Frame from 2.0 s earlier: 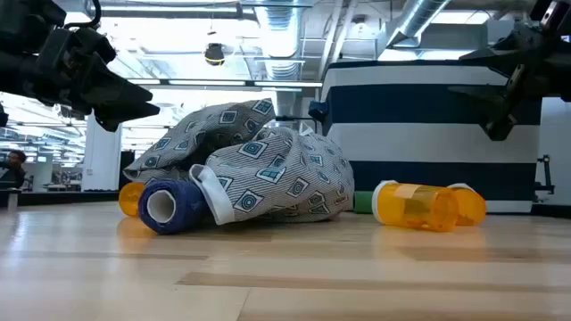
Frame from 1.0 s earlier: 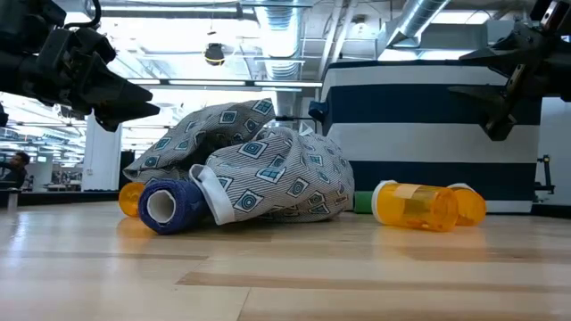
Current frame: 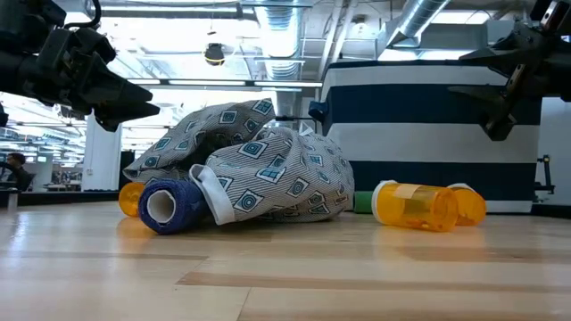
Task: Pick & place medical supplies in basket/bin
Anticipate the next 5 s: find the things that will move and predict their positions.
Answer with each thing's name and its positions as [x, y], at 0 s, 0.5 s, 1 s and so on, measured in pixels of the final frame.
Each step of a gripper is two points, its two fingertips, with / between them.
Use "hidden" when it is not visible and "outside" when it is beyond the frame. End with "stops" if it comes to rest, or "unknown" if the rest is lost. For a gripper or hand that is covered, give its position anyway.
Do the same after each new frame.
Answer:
robot's left gripper: [160, 112]/[154, 100] [159, 112]/[153, 101] [163, 105]/[163, 95] [163, 105]/[164, 97] [164, 91]/[161, 76] [169, 108]/[166, 95] [175, 108]/[173, 95] [175, 108]/[173, 96] [175, 107]/[173, 95] [179, 72]/[176, 57] [176, 58]/[169, 38]
robot's right gripper: [452, 86]/[443, 110] [453, 86]/[443, 110] [453, 86]/[443, 110] [453, 86]/[443, 110] [449, 84]/[444, 112] [456, 43]/[444, 71] [455, 41]/[443, 69] [455, 39]/[444, 62] [448, 52]/[441, 70] [437, 97]/[437, 109] [472, 19]/[465, 33]

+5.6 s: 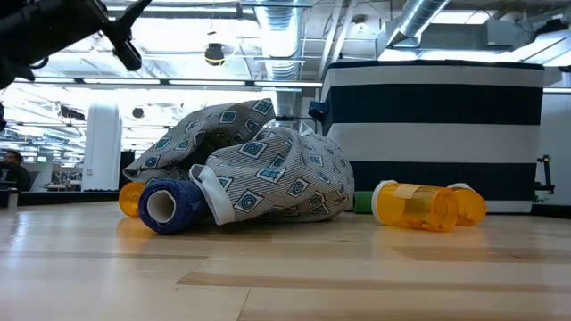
grey diamond-patterned cloth: [250, 167] [250, 167] [250, 167] [253, 167] [262, 168] [267, 171] [266, 169] [259, 131] [249, 47] [272, 8] [313, 11]
robot's left gripper: outside outside [190, 100]/[203, 60] [254, 137]/[275, 98] [250, 175]/[279, 146] [261, 208]/[293, 182] [264, 191]/[265, 190] [258, 122]/[258, 122] [249, 26]/[249, 26] outside outside

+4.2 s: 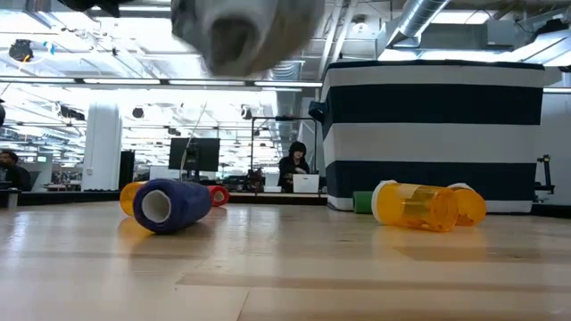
grey diamond-patterned cloth: [245, 13] [290, 5] [328, 18] [364, 36] [385, 66] hidden hidden hidden hidden hidden hidden
blue thread spool: [172, 206] [181, 206] [186, 206] [191, 207] stops
robot's left gripper: outside outside outside outside [388, 27]/[391, 26] outside [239, 63]/[249, 45] [199, 129]/[218, 114] [156, 134]/[153, 111] [129, 162]/[148, 146] [149, 194]/[173, 181]

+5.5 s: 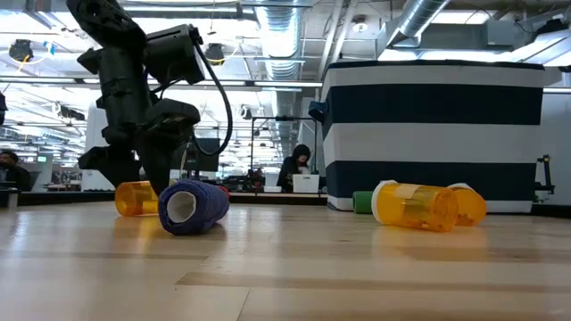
orange pill bottle: [146, 198] [125, 138] [79, 55] hidden hidden hidden hidden hidden hidden hidden hidden
robot's left gripper: [144, 208]/[166, 199] [156, 185]/[170, 170] outside outside outside outside [171, 83]/[164, 37] [217, 66]/[216, 26] outside outside outside
robot's right gripper: outside outside outside outside outside outside outside outside outside [403, 97]/[426, 117] [437, 176]/[482, 189]

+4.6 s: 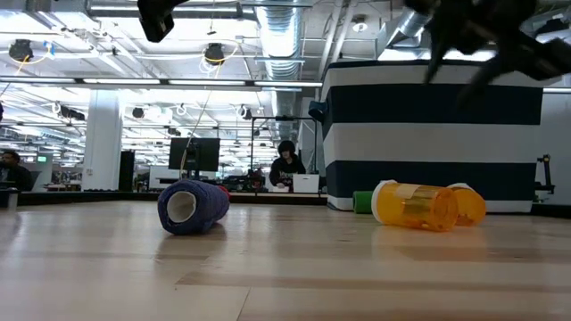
orange pill bottle: [464, 205] [464, 205] [470, 206] [473, 206] [472, 206] [475, 206] [457, 191] [371, 54] hidden hidden hidden
robot's right gripper: [422, 115]/[449, 132] [430, 188]/[476, 201] [440, 223]/[488, 231] [446, 240]/[495, 248] [445, 239]/[493, 246] [446, 238]/[493, 245] [442, 230]/[474, 236] [357, 91]/[382, 112] outside/[268, 29] outside outside

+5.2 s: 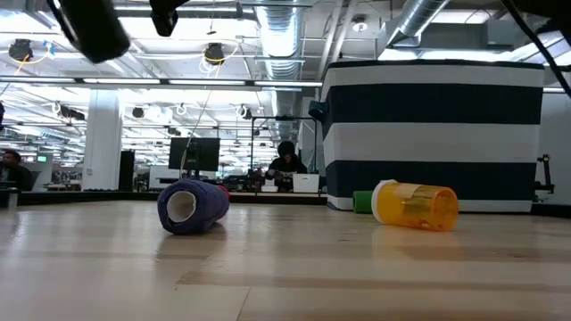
robot's right gripper: outside outside outside outside [355, 128]/[389, 127] [346, 150]/[377, 145] outside [409, 50]/[438, 81] [390, 177]/[422, 184] [410, 243]/[441, 238] [381, 239]/[418, 239]

